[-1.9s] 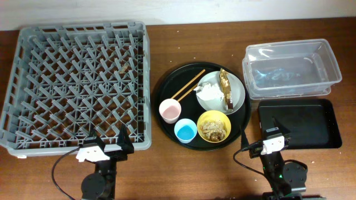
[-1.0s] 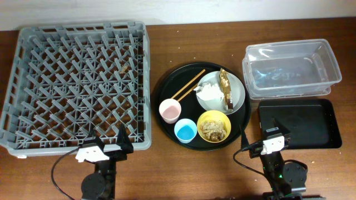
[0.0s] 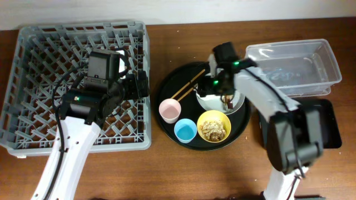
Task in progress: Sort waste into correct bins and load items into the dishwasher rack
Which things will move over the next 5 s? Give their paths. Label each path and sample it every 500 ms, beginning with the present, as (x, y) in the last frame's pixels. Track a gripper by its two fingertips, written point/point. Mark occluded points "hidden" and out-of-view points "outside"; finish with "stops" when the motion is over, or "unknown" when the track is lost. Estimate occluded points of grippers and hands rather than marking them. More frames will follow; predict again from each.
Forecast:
crumpled white napkin: (209, 92) (255, 54) (263, 74) (263, 76) (263, 76) (263, 76) (263, 76) (263, 76) (263, 76) hidden hidden
gold wrapper: (226, 89) (226, 89) (226, 89) (274, 60) (269, 63) stops
blue cup: (185, 131) (185, 131) (185, 131) (185, 131) (185, 131) (188, 129) (140, 93) (146, 89) (150, 88) (83, 115) (77, 117)
robot's left gripper: (117, 84)/(146, 80) (117, 83)/(146, 80) (117, 83)/(146, 80) (117, 83)/(146, 80) (117, 84)/(146, 80) (120, 89)/(149, 85) (134, 85)/(134, 85) (150, 90)/(147, 90) (149, 87)/(147, 88) (80, 116)/(91, 103) (56, 123)/(66, 108)
robot's right gripper: (199, 92)/(217, 90) (263, 57)/(266, 58) (217, 86)/(231, 86) (271, 49)/(280, 57) (205, 111)/(217, 111) (198, 128)/(198, 128) (150, 85)/(150, 85) (158, 70)/(158, 70) (155, 86)/(157, 79) (182, 81)/(191, 76) (185, 87)/(198, 81)

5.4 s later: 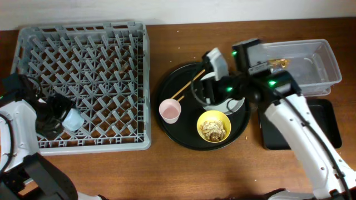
pink cup: (170, 111) (172, 92) (169, 78) (151, 86) (126, 101) (100, 116) stops
yellow bowl: (214, 126) (214, 126) (214, 126) (214, 126) (214, 126) (214, 126) (235, 116) (256, 106) (274, 105) (283, 106) (278, 102)
food scraps: (213, 131) (213, 131) (213, 131) (213, 131) (213, 131) (213, 131) (236, 121) (258, 111) (279, 119) (288, 130) (285, 128)
robot's left gripper: (62, 131)/(75, 110) (111, 86)/(128, 77) (165, 83)/(162, 80) (166, 82)/(165, 81) (83, 112)/(97, 101) (90, 128)/(113, 110) (98, 75)/(125, 69) stops
robot's right gripper: (185, 94)/(200, 88) (183, 104)/(183, 104) (175, 76)/(175, 75) (173, 74)/(178, 62) (190, 99)/(214, 96) (191, 99)/(216, 96) (191, 119)/(201, 117) (203, 120)/(203, 120) (279, 105)/(279, 105) (282, 103)/(282, 103) (268, 98)/(268, 98)

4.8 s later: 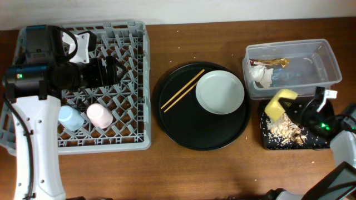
yellow bowl: (281, 104) (274, 99) (221, 119) (203, 125) (198, 127) (198, 127) (198, 127) (186, 121) (128, 94) (70, 66) (83, 78)
robot's left gripper: (99, 75)/(125, 69) (99, 75)/(125, 69) (99, 75)/(125, 69) (99, 75)/(125, 69) (99, 75)/(125, 69) (99, 75)/(125, 69) (112, 65)/(136, 62) (186, 128)/(188, 129) (59, 66)/(59, 66) (62, 75)/(63, 75) (139, 64)/(155, 65)
robot's right gripper: (279, 99)/(279, 99) (267, 96)/(267, 96) (213, 119)/(213, 119) (185, 114)/(203, 104) (252, 115)/(290, 107) (257, 118)/(285, 121) stops

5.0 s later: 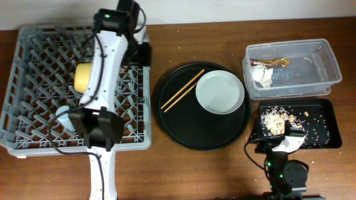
wooden chopstick: (183, 89) (183, 89) (150, 79) (137, 86) (136, 87) (136, 87) hidden (136, 87) stops
wooden chopstick: (186, 93) (186, 93) (185, 95) (185, 96) (184, 96) (141, 88) hidden (137, 87) stops
light grey plate: (220, 92) (220, 92) (219, 90) (219, 89) (219, 89) (219, 89) (219, 89) (207, 84) (129, 41) (111, 69) (114, 81)
robot's left gripper: (129, 64)/(147, 64) (177, 87)/(184, 92) (148, 73)/(148, 73) (139, 84)/(143, 84) (182, 97)/(187, 101) (141, 74)/(141, 74) (170, 63)/(180, 64) (198, 91)/(198, 91) (98, 40)/(98, 40) (84, 66)/(84, 66) (84, 84)/(84, 84)

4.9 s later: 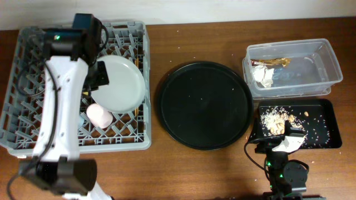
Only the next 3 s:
light grey plate: (117, 84) (101, 71) (108, 76) (116, 81) stops
robot's left gripper: (91, 89)/(91, 89) (80, 71)/(80, 71) (92, 75)/(108, 75) (38, 128)/(85, 117) (71, 128)/(103, 119) (83, 132)/(111, 124) (83, 132)/(111, 124)

